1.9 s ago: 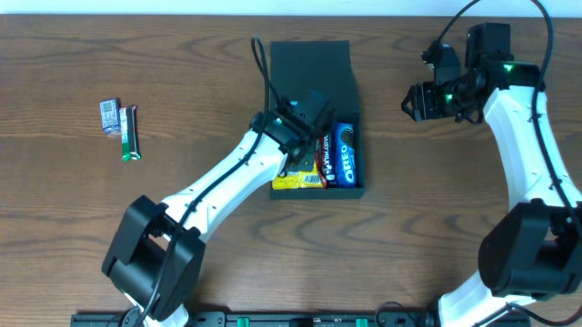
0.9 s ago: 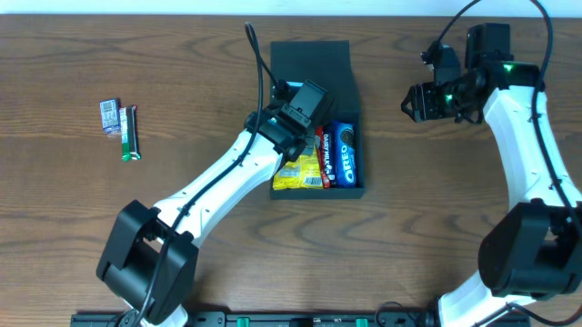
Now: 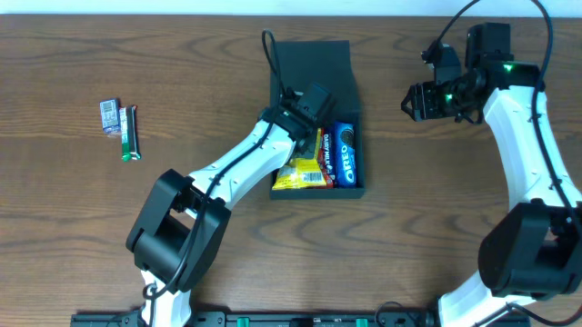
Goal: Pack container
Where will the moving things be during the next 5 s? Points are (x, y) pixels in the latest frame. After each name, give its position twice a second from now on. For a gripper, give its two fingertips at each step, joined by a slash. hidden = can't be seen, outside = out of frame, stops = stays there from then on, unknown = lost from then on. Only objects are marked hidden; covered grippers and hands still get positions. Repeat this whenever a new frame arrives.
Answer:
robot's left gripper: (293, 140)/(293, 140) (301, 131)/(302, 131) (303, 165)/(304, 166) (301, 170)/(302, 170) (305, 147)/(306, 147) (315, 149)/(316, 150) (313, 159)/(314, 159) (262, 98)/(263, 98) (145, 99)/(160, 94) (128, 140)/(158, 129) (107, 141)/(135, 129)
robot's right gripper: (404, 106)/(426, 103) (404, 106)/(426, 104) (404, 106)/(426, 103) (404, 106)/(426, 103) (404, 106)/(426, 104) (404, 104)/(427, 101) (404, 101)/(427, 98) (405, 85)/(429, 81) (405, 80)/(430, 75) (403, 81)/(429, 79) (402, 89)/(428, 88)

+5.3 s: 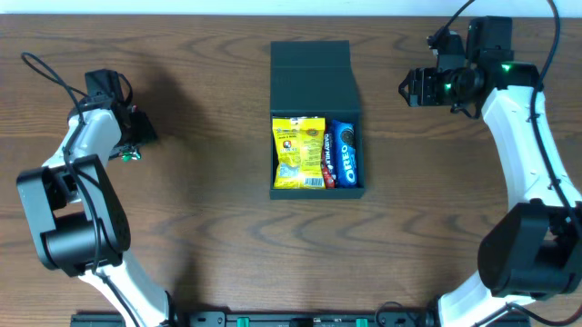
green snack bar: (129, 133) (134, 131) (145, 122) (165, 104) (248, 103) (311, 127) (332, 150) (332, 158) stops
robot's left gripper: (118, 142)/(144, 131) (126, 137)/(143, 130) (130, 138)/(140, 133) (155, 107)/(165, 104) (253, 100)/(263, 101) (327, 130)/(337, 131) (341, 151)/(352, 151) (335, 163)/(345, 162) (332, 159)/(349, 158) (275, 81)/(310, 80) (113, 83)/(149, 63)
robot's right gripper: (401, 89)/(428, 88) (401, 87)/(428, 88) (402, 86)/(428, 87) (402, 82)/(429, 83) (430, 77)/(458, 81) (461, 67)/(491, 74) (467, 67)/(497, 75) (462, 80)/(491, 89) (461, 80)/(490, 89) (465, 65)/(498, 72) (462, 70)/(495, 79)

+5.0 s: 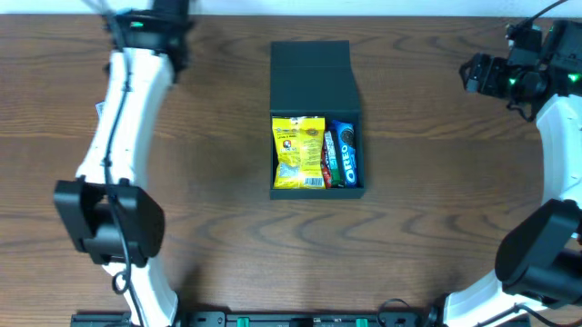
small blue packet: (109, 117) (109, 117) (109, 117) (110, 114) (112, 112) hidden hidden (349, 150) stops
robot's left gripper: (120, 82)/(156, 62) (72, 118)/(105, 91) (92, 124)/(124, 103) (103, 124)/(123, 111) (105, 117)/(118, 110) (164, 74)/(178, 70) (306, 107)/(321, 109) (354, 141)/(369, 144) (344, 146)/(370, 151) (319, 104)/(351, 105) (236, 54)/(236, 53)
robot's right gripper: (462, 69)/(496, 78) (450, 74)/(482, 83) (448, 72)/(479, 84) (449, 70)/(479, 82) (448, 68)/(478, 81) (454, 65)/(484, 79) (482, 62)/(513, 79) (492, 56)/(525, 72) (501, 65)/(533, 83) (486, 65)/(517, 81) (416, 73)/(416, 73)

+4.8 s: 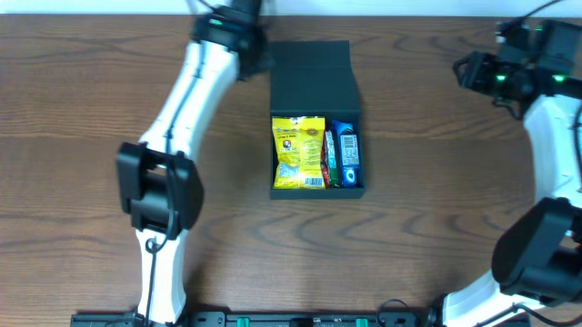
dark green box with hinged lid: (316, 121) (316, 121) (315, 120) (313, 111) (312, 101) (315, 106) (319, 135) (318, 150) (316, 154) stops
robot's left gripper: (249, 61)/(261, 58) (247, 65)/(248, 64) (266, 86)/(266, 86) (271, 86)/(272, 86) (275, 58)/(275, 58) (275, 40)/(275, 40) (273, 53)/(273, 53) (273, 59)/(274, 59) (251, 59)/(251, 59) outside (84, 26)/(86, 26)
robot's right gripper: (454, 66)/(467, 70) (371, 95)/(371, 95) (357, 98)/(357, 98) (345, 95)/(345, 95) (349, 70)/(349, 70) (363, 66)/(363, 66) (373, 85)/(373, 85) (378, 89)/(378, 89) (401, 66)/(401, 66) (401, 29)/(401, 29) (458, 45)/(458, 45)

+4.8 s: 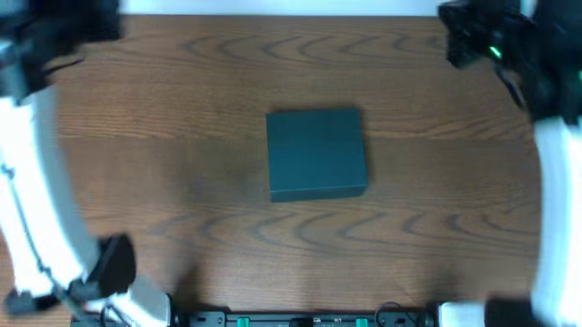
robot's left gripper: outside (159, 131)/(160, 131) (115, 211)/(171, 211) (115, 233)/(173, 229) (81, 232)/(141, 217) (92, 239)/(143, 219) (117, 218)/(162, 203) (126, 209)/(171, 198) stops
robot's right gripper: (441, 11)/(441, 11) (435, 157)/(435, 157) (402, 214)/(453, 192) (401, 218)/(452, 197) (401, 218)/(452, 197) (400, 218)/(451, 198) (400, 218)/(451, 198) (400, 218)/(451, 198) (400, 218)/(451, 198) (402, 218)/(454, 198) (397, 222)/(446, 206)

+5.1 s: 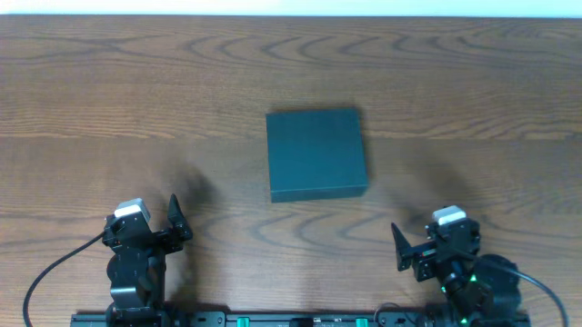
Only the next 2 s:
robot's right gripper: (395, 226)/(443, 210) (386, 230)/(430, 216) stops

